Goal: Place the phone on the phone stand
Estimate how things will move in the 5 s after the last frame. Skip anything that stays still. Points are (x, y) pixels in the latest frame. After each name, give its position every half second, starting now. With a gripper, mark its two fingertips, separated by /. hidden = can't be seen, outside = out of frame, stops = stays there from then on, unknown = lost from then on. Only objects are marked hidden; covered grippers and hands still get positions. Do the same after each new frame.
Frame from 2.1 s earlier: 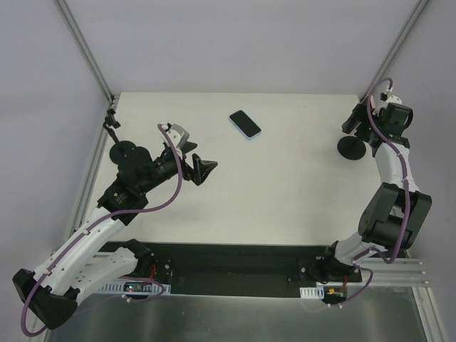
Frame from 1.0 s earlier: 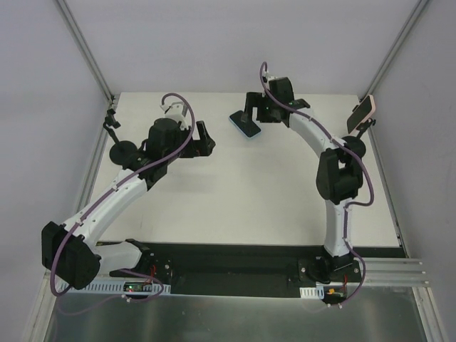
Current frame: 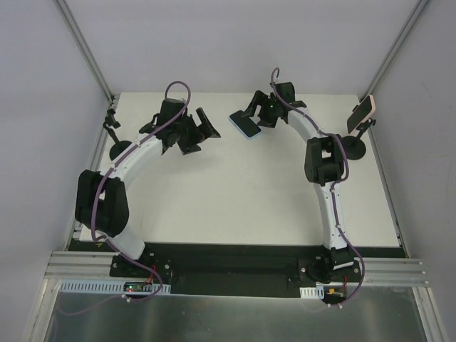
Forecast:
phone with light blue case: (245, 124) (243, 126) (243, 127) (237, 134) (229, 144) (229, 144) (229, 144) (229, 144) (229, 144) (229, 144) hidden
black phone stand with round base: (119, 142) (119, 142) (119, 142) (119, 142) (119, 142) (119, 142) (119, 142) (119, 142) (122, 142) (201, 163) (244, 175)
robot's left gripper: (202, 148)/(220, 135) (195, 154)/(214, 141) (196, 153)/(212, 140) (196, 158)/(214, 147) (194, 145)/(212, 135) (151, 132)/(176, 123) (105, 135)/(125, 117) (110, 129)/(118, 123) (122, 131)/(125, 129) (191, 155)/(195, 156) (246, 155)/(247, 159)
robot's right gripper: (243, 116)/(257, 124) (229, 130)/(242, 136) (248, 121)/(260, 130) (244, 113)/(255, 123) (223, 154)/(236, 159) (242, 165)/(256, 167) (246, 170)/(260, 171) (251, 172)/(266, 173) (252, 173)/(266, 174) (254, 175)/(269, 176) (275, 168)/(294, 168)

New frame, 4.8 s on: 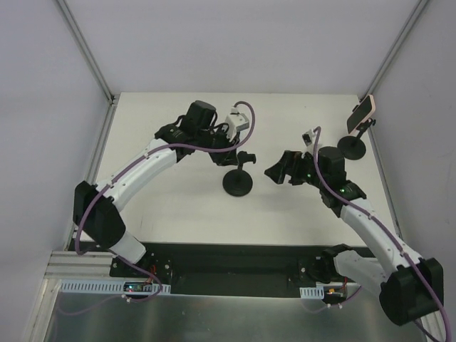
phone with light blue case: hidden (229, 144) (229, 144) (229, 144) (229, 144) (224, 150) (218, 159) (211, 172) (210, 176) (207, 178) (193, 152)
black phone stand with round base: (239, 175) (255, 175) stops
robot's left gripper: (237, 159)/(239, 162) (248, 148)/(253, 165) (211, 108)/(234, 112) (216, 133)/(238, 138) (218, 143)/(239, 150) (222, 150)/(234, 154) (204, 171)/(219, 175) (200, 171)/(220, 176) (203, 171)/(220, 174) (203, 178)/(220, 181) (183, 148)/(202, 146)
robot's right gripper: (266, 171)/(284, 170) (284, 171)/(303, 173) (285, 173)/(304, 175) (287, 175)/(306, 177) (288, 175)/(307, 177) (288, 176)/(308, 179) (288, 177)/(308, 180) (288, 177)/(308, 180) (289, 178)/(308, 181) (285, 181)/(304, 182) (256, 189)/(275, 180)

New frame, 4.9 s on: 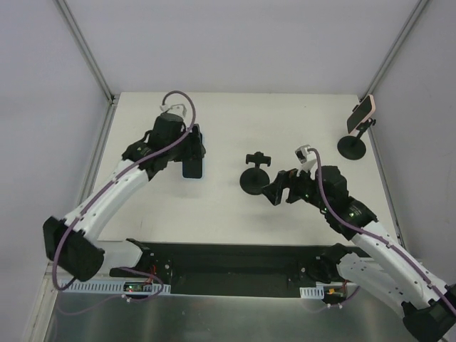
phone with light blue case: (193, 152) (192, 154) (201, 157) (226, 163) (247, 169) (248, 170) (233, 164) (194, 154) (198, 160) (205, 164) (218, 168)
robot's left gripper: (186, 152)/(205, 151) (181, 152)/(198, 146) (186, 154)/(201, 145) (199, 145)/(216, 145) (241, 147)/(237, 158) (252, 160)/(251, 162) (250, 149)/(250, 150) (188, 142)/(190, 142) (197, 147)/(199, 148) (203, 150)/(205, 151) (217, 155)/(218, 156)
robot's right gripper: (261, 189)/(279, 181) (204, 174)/(225, 160) (197, 167)/(205, 163) (226, 166)/(227, 165) (251, 183)/(251, 181) (250, 185)/(251, 183) (246, 184)/(258, 169) (260, 175)/(280, 174) (261, 164)/(272, 164) (262, 163)/(269, 163) (266, 161)/(267, 161)

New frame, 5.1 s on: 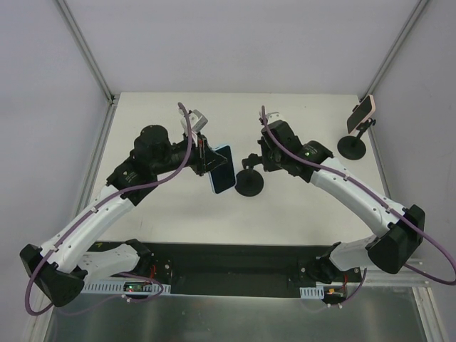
phone with light blue case: (222, 170) (238, 172) (254, 176) (256, 178) (252, 178) (242, 175) (247, 177) (257, 181) (248, 158) (245, 173) (245, 190)
black phone stand with round base: (250, 176) (245, 180) (243, 184) (239, 188) (235, 191) (236, 186) (244, 188) (253, 192) (241, 173) (242, 182) (245, 196)
robot's left gripper: (226, 157)/(227, 158) (242, 161)/(243, 163) (262, 173)/(262, 175) (265, 170)/(264, 173) (259, 171)/(259, 173) (238, 165)/(240, 166) (245, 163)/(247, 164) (258, 166)/(259, 167) (254, 150)/(256, 151) (248, 162)/(250, 164) (250, 189)/(250, 192)
robot's right gripper: (266, 161)/(266, 161) (260, 163)/(261, 163) (257, 167)/(257, 167) (254, 169)/(254, 169) (254, 167)/(254, 167) (249, 166)/(249, 165) (260, 169)/(261, 169) (272, 173)/(273, 173) (257, 185)/(267, 183) (260, 182)/(275, 170) (251, 205)/(257, 188)

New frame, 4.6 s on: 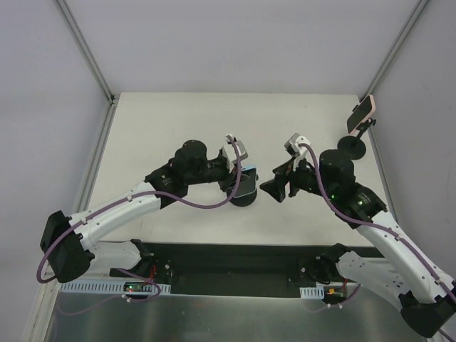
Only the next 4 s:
phone with light blue case: (245, 182) (246, 193) (244, 198) (261, 179) (309, 159) (355, 147) (362, 145) stops
black phone stand with round base: (244, 187) (246, 199) (244, 205) (262, 193) (306, 181) (348, 172) (356, 169) (356, 169) hidden
robot's left gripper: (249, 173)/(250, 175) (251, 192)/(251, 194) (250, 189)/(250, 192) (250, 162)/(257, 185) (215, 142)/(233, 165) (207, 151)/(227, 172) (202, 151)/(224, 175) (203, 152)/(225, 175) (195, 148)/(221, 166)
robot's right gripper: (260, 186)/(272, 172) (249, 206)/(254, 189) (245, 199)/(247, 194) (250, 189)/(255, 186) (317, 161)/(323, 161) (358, 156)/(364, 157) (361, 152)/(367, 152) (374, 147)/(404, 156) (310, 133)/(343, 132)

